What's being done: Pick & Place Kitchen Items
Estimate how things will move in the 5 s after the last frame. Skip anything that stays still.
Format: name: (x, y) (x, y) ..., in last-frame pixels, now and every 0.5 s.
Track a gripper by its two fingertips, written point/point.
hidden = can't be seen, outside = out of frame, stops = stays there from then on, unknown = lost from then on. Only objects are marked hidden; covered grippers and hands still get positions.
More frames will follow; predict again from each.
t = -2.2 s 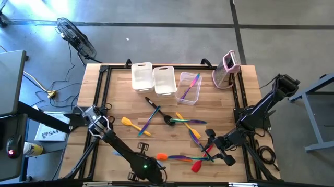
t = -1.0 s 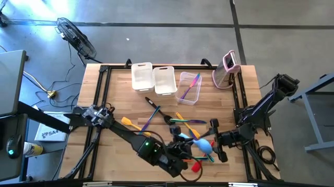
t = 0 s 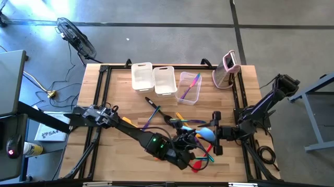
light blue spoon: (199, 132) (200, 131) (201, 130) (202, 122) (201, 107) (185, 79) (176, 71) (171, 71) (171, 69) (169, 70) (169, 72)
robot's left gripper: (196, 129)/(197, 131) (197, 129)/(197, 131) (197, 129)/(198, 132) (193, 133)/(194, 137) (170, 140)/(171, 145) (159, 138)/(160, 143) (152, 120)/(153, 125) (137, 98)/(140, 104) (134, 98)/(137, 103) stops
robot's right gripper: (198, 137)/(198, 127) (196, 134)/(196, 127) (196, 130)/(196, 129) (199, 122)/(200, 120) (199, 106)/(200, 105) (184, 73)/(185, 72) (175, 70)/(175, 69) (168, 76)/(167, 76) (168, 72)/(167, 71) (166, 75)/(166, 74) (168, 76)/(167, 76)

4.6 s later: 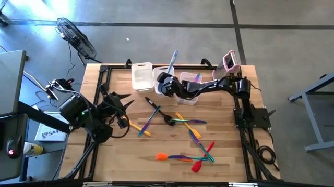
robot's left gripper: (132, 95)/(134, 100) (132, 98)/(134, 103) (132, 100)/(134, 104) (132, 100)/(134, 105) (133, 111)/(135, 115) (150, 134)/(151, 138) (154, 139)/(155, 144) stops
robot's right gripper: (167, 75)/(166, 75) (168, 77)/(167, 77) (168, 78)/(167, 77) (163, 68)/(163, 67) (173, 76)/(173, 75) (195, 122)/(195, 120) (211, 160)/(210, 157) (204, 163)/(201, 156) (196, 159)/(194, 152) (195, 163)/(194, 155) (193, 162)/(192, 155)

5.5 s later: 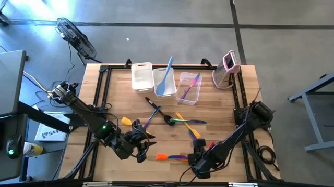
iridescent knife: (187, 157) (187, 157) (187, 157) (187, 157) (187, 158) (187, 158) (188, 158) (189, 158) (189, 158) (188, 158) (191, 139)
robot's right gripper: (195, 163)/(194, 156) (195, 163)/(194, 155) (194, 162)/(193, 155) (195, 163)/(194, 156) (195, 162)/(195, 158) (196, 161)/(195, 159) (196, 161)/(196, 160) (196, 161)/(196, 160) (194, 163)/(194, 162) (195, 163)/(195, 162) (199, 142)/(199, 141)

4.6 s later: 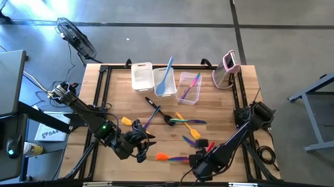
iridescent knife: (188, 158) (191, 132) (194, 105) (197, 83) (195, 84) (194, 85) (192, 87) (190, 88) (188, 90) stops
robot's right gripper: (197, 160)/(196, 159) (198, 134)/(198, 133) (199, 104)/(199, 103) (205, 80)/(205, 79) (207, 80)/(207, 79) (207, 82)/(207, 82) (202, 84)/(201, 83) (198, 89)/(197, 88) (197, 90)/(196, 89) (197, 88)/(195, 85) (200, 91)/(198, 85)

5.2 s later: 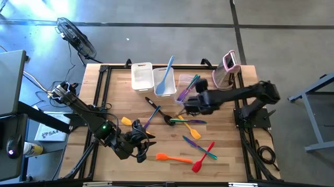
robot's left gripper: (156, 138)/(157, 143) (157, 138)/(158, 143) (159, 137)/(160, 141) (160, 138)/(161, 142) (162, 136)/(164, 146) (163, 144)/(161, 156) (158, 148)/(155, 159) (159, 149)/(157, 159) (164, 151)/(162, 161) (163, 152)/(161, 163) (161, 151)/(160, 161)
robot's right gripper: (202, 95)/(200, 89) (202, 129)/(203, 122) (204, 145)/(204, 137) (203, 147)/(203, 139) (203, 150)/(204, 142) (196, 166)/(194, 158) (181, 163)/(180, 156) (174, 161)/(174, 154) (176, 162)/(176, 155) stops

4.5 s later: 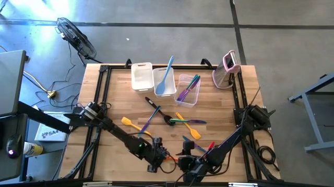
robot's left gripper: (163, 152)/(161, 163) (161, 151)/(160, 161) (161, 152)/(159, 160) (161, 153)/(160, 159) (160, 154)/(159, 159) (160, 155)/(159, 159) (159, 157)/(159, 159) (159, 157)/(159, 160) (158, 154)/(158, 155) stops

